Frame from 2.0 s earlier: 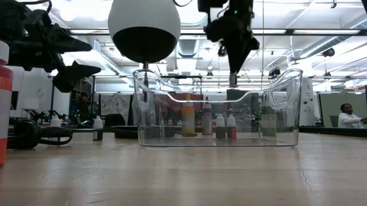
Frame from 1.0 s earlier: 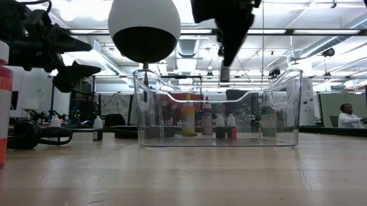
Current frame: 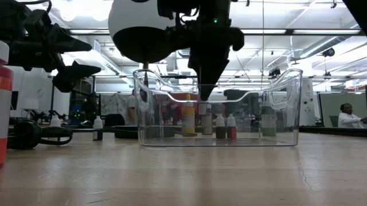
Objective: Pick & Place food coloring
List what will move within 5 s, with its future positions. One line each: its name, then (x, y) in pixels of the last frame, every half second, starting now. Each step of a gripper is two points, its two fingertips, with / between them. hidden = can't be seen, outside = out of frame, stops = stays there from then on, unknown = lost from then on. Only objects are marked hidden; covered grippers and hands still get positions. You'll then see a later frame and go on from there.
small dropper bottle with white label: (202, 103) (203, 116) (204, 125) stops
robot's right gripper: (205, 98)/(204, 98) (206, 112)/(205, 112) (208, 121)/(207, 121) (209, 122)/(207, 121) (209, 111)/(207, 110) (216, 84)/(215, 86) (232, 52)/(232, 59) (290, 12)/(278, 29) outside/(360, 38) outside outside

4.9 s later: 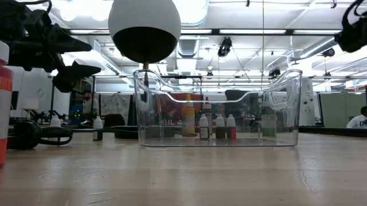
small brown dropper bottle: hidden hidden hidden hidden hidden hidden hidden (278, 36) (261, 58) (245, 79) (239, 95)
robot's right gripper: outside outside outside outside outside outside (334, 30)/(333, 35) (280, 35)/(280, 39) (256, 61)/(256, 64) (243, 82)/(242, 84) (244, 98)/(241, 99)

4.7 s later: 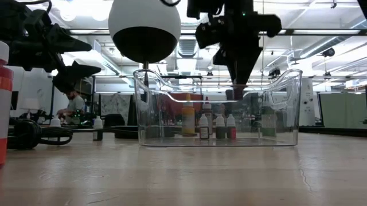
small brown dropper bottle: (238, 88) (240, 100) (241, 111) (243, 122) (243, 124) stops
robot's right gripper: (241, 88)/(239, 89) (248, 105)/(245, 106) (245, 116)/(242, 116) (247, 123)/(243, 122) (247, 122)/(241, 121) (248, 103)/(242, 103) (251, 66)/(244, 73) (283, 38)/(272, 55) outside/(313, 22) outside outside

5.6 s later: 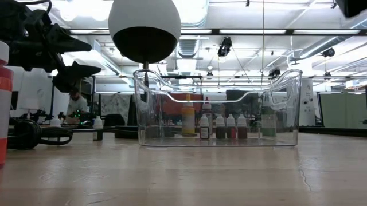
small dark dropper bottle: hidden hidden hidden hidden hidden hidden (351, 1) (289, 0) (239, 7) (214, 22) (206, 40)
robot's right gripper: outside outside outside outside outside outside outside outside (239, 8)/(242, 13) (205, 18)/(209, 23) (204, 43)/(207, 46)

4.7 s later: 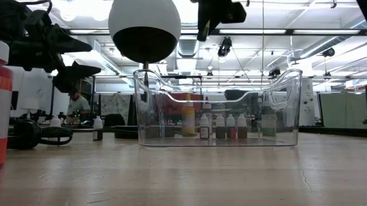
small dark dropper bottle: (204, 27) (207, 50) (213, 79) (226, 97) (229, 114) (231, 125) stops
clear plastic bin: (218, 111) (218, 111) (218, 111) (218, 111) (220, 111) (228, 111) stops
robot's right gripper: (203, 29)/(207, 32) (210, 53)/(212, 56) (214, 83)/(214, 84) (229, 100)/(227, 101) (232, 117)/(229, 116) (234, 126)/(231, 125) (235, 126)/(230, 124) (235, 113)/(229, 111) (240, 65)/(237, 69) (260, 9)/(254, 25) outside

